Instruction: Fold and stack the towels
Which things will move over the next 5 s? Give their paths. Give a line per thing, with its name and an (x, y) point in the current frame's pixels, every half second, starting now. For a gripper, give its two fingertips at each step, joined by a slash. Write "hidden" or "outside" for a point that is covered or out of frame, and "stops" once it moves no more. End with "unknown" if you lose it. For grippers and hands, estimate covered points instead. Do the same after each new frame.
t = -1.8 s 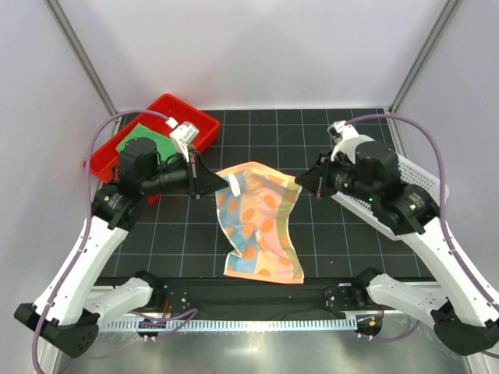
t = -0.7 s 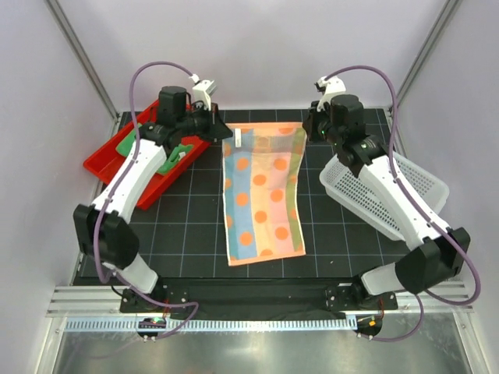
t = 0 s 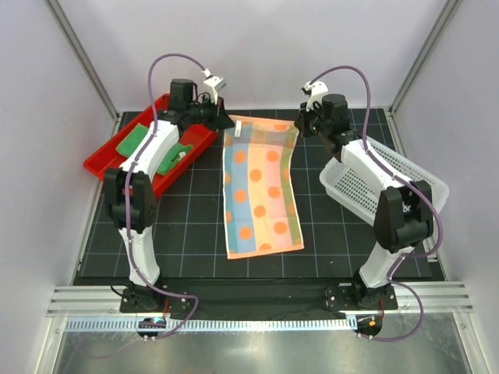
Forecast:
orange polka-dot towel: (260, 187) (260, 193) (260, 202) (261, 214) (262, 220) (263, 221) stops
robot's left gripper: (234, 124)/(234, 124) (233, 132)/(233, 132) (230, 152)/(230, 153) (230, 189)/(230, 189) (231, 208)/(231, 209) (232, 216)/(232, 217) (232, 226)/(233, 226) (227, 228)/(230, 229) (226, 216)/(231, 217) (226, 211)/(232, 211) (220, 199)/(227, 199)
robot's right gripper: (297, 123)/(298, 123) (293, 124)/(293, 124) (295, 147)/(295, 147) (298, 183)/(298, 183) (302, 195)/(303, 195) (304, 203)/(304, 203) (305, 214)/(305, 214) (306, 223)/(314, 224) (305, 225)/(313, 226) (296, 207)/(305, 207) (288, 184)/(296, 184)

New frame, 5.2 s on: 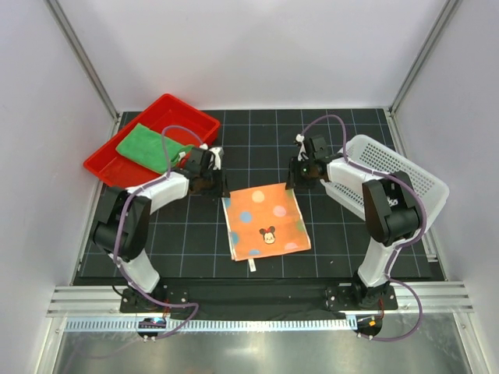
orange polka-dot towel: (267, 221) (266, 220) (262, 216) (261, 215) (260, 215) (260, 214) (261, 214) (265, 204) (269, 194) (270, 204) (260, 194)
robot's left gripper: (223, 195)/(229, 195) (225, 197)/(230, 197) (226, 183)/(228, 184) (221, 188)/(227, 189) (226, 187)/(227, 187) (227, 186)/(231, 186) (228, 186)/(228, 186) (226, 160)/(226, 160) (225, 158)/(225, 158) (232, 185)/(232, 185) (232, 160)/(233, 160)
robot's right gripper: (287, 188)/(295, 188) (286, 189)/(292, 189) (290, 187)/(291, 187) (290, 187)/(291, 187) (291, 187)/(292, 187) (289, 184)/(292, 185) (291, 184)/(292, 184) (302, 153)/(302, 153) (315, 148)/(315, 148) (316, 178)/(316, 178) (291, 168)/(291, 168)

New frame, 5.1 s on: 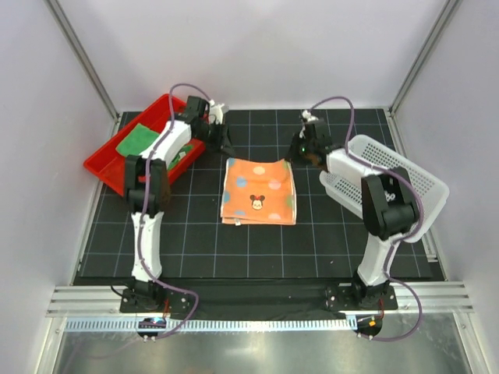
robot's left gripper: (229, 154)/(235, 154) (211, 167)/(222, 167) (219, 214)/(228, 214) (215, 216)/(225, 215) (217, 214)/(226, 213) (223, 214)/(223, 214) (226, 207)/(226, 207) (225, 224)/(225, 224) (232, 201)/(232, 201) (228, 220)/(228, 220) (229, 220)/(229, 220)
robot's right gripper: (286, 158)/(289, 159) (293, 152)/(302, 154) (287, 212)/(294, 213) (289, 217)/(296, 218) (291, 217)/(295, 217) (292, 217)/(293, 217) (292, 212)/(292, 212) (300, 218)/(300, 218) (296, 200)/(296, 200) (294, 218)/(299, 219) (293, 221)/(299, 221)

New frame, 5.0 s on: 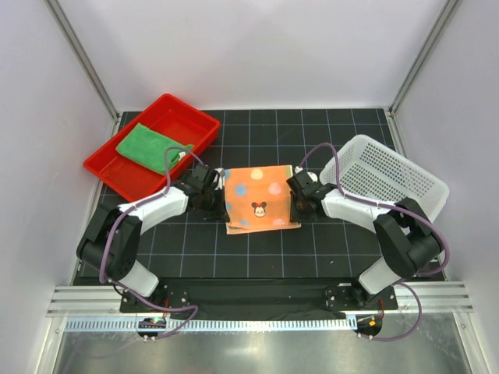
orange polka-dot towel: (260, 199) (261, 199) (261, 199) (262, 199) (264, 204) (264, 204) (266, 206) stops
robot's left gripper: (229, 220)/(229, 220) (229, 220)/(229, 220) (229, 221)/(229, 221) (231, 210)/(231, 210) (235, 232)/(235, 232) (233, 233)/(233, 233) (231, 243)/(231, 243) (228, 223)/(233, 223) (231, 207)/(236, 207) (227, 234)/(236, 234) (234, 233)/(240, 233)
robot's right gripper: (292, 221)/(299, 221) (291, 220)/(300, 221) (296, 220)/(296, 220) (296, 211)/(296, 211) (304, 218)/(304, 218) (304, 220)/(304, 220) (307, 230)/(307, 230) (298, 217)/(309, 217) (289, 189)/(298, 189) (300, 206)/(308, 206) (304, 219)/(312, 219)

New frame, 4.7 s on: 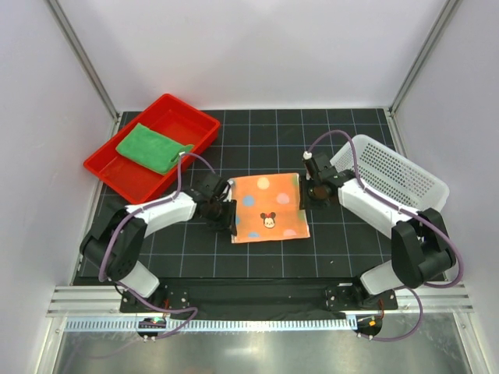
orange polka-dot towel: (268, 208) (268, 208) (268, 208) (266, 210) (263, 213) (263, 213) (263, 214) (263, 214) (259, 215) stops
robot's left gripper: (228, 233)/(236, 233) (234, 233)/(239, 233) (236, 234)/(236, 234) (231, 234)/(231, 234) (229, 240)/(229, 240) (230, 240)/(230, 240) (230, 240)/(230, 240) (230, 233)/(230, 233) (222, 245)/(222, 245) (221, 245)/(224, 245) (224, 187)/(233, 190)
robot's right gripper: (301, 208)/(309, 208) (304, 218)/(312, 218) (304, 217)/(312, 217) (303, 220)/(311, 220) (297, 233)/(304, 234) (299, 235)/(302, 236) (301, 239)/(304, 240) (301, 235)/(301, 235) (296, 240)/(296, 240) (296, 239)/(298, 240) (281, 185)/(290, 183)

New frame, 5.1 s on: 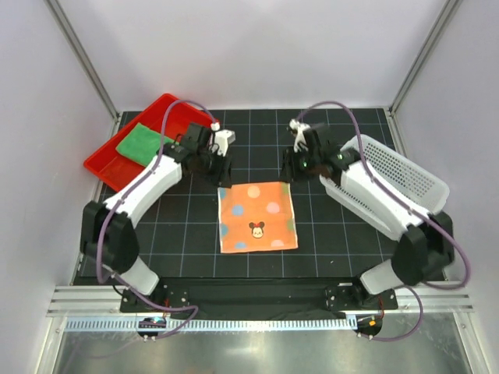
orange polka-dot towel: (257, 217) (257, 217) (257, 217) (257, 217) (257, 217) (258, 216) (259, 215) (259, 215) (259, 215) (260, 214) (260, 203)
robot's left gripper: (224, 184)/(232, 187) (222, 182)/(227, 186) (216, 186)/(221, 190) (217, 188)/(222, 192) (219, 187)/(222, 189) (221, 186)/(221, 186) (219, 185)/(223, 188) (220, 183)/(225, 186) (222, 185)/(226, 188) (224, 187)/(224, 187) (227, 175)/(227, 175)
robot's right gripper: (281, 180)/(290, 178) (283, 182)/(292, 177) (283, 188)/(288, 185) (286, 186)/(290, 184) (284, 184)/(287, 182) (286, 184)/(286, 184) (287, 182)/(287, 182) (287, 182)/(287, 182) (287, 181)/(287, 181) (290, 181)/(290, 181) (295, 170)/(295, 170)

